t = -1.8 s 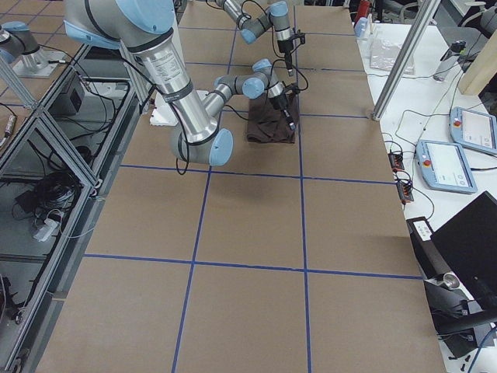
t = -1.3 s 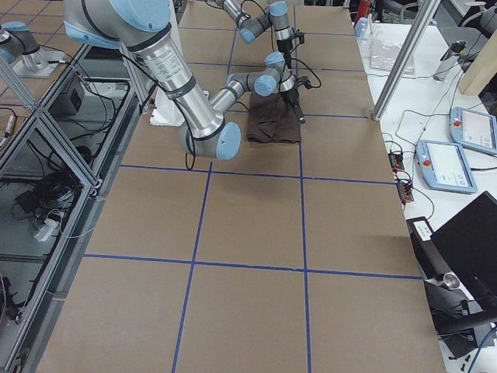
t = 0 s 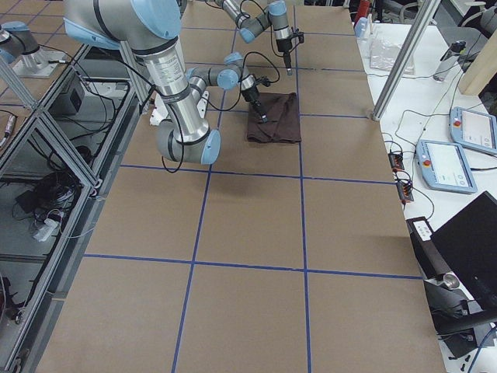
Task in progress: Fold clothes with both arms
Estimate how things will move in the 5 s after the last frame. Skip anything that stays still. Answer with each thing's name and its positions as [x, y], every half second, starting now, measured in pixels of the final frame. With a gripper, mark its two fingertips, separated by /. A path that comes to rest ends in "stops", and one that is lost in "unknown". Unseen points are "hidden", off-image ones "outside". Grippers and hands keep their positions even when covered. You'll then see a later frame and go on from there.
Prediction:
robot's left gripper: [289, 71]/[290, 76] [289, 71]/[290, 76] [289, 71]/[290, 76] [289, 71]/[290, 77] [289, 71]/[290, 77] [289, 71]/[290, 77] [289, 71]/[290, 77] [289, 71]/[290, 77] [288, 71]/[289, 77] [285, 77]/[285, 83] [278, 87]/[278, 95]
robot's right gripper: [262, 119]/[266, 122] [261, 118]/[264, 121] [259, 119]/[262, 122] [259, 122]/[262, 124] [263, 122]/[263, 123] [269, 122]/[269, 122] [287, 123]/[287, 123] [294, 125]/[294, 125] [298, 123]/[299, 125] [307, 110]/[312, 119] [314, 107]/[319, 119]

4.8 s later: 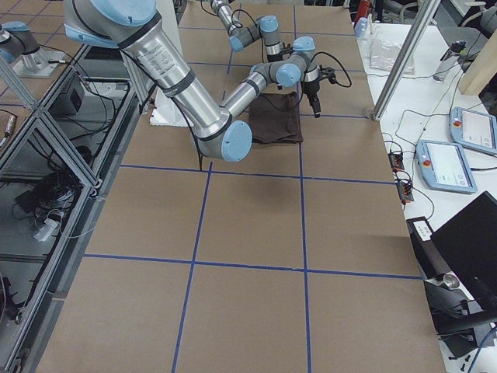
robot's left gripper: [280, 83]/[280, 91] [279, 91]/[279, 100] [282, 95]/[282, 104] [291, 92]/[292, 102] [303, 87]/[304, 97] [306, 80]/[306, 89] [298, 59]/[296, 67] [297, 23]/[291, 32] [287, 2]/[282, 10] outside/[274, 5] outside/[263, 4]
robot's right gripper: [312, 106]/[317, 117] [316, 108]/[321, 120] [315, 110]/[320, 122] [315, 113]/[319, 125] [314, 113]/[319, 126] [318, 113]/[322, 126] [324, 132]/[331, 148] [320, 172]/[330, 192] [283, 227]/[287, 252] [250, 247]/[248, 274] [249, 240]/[247, 267]

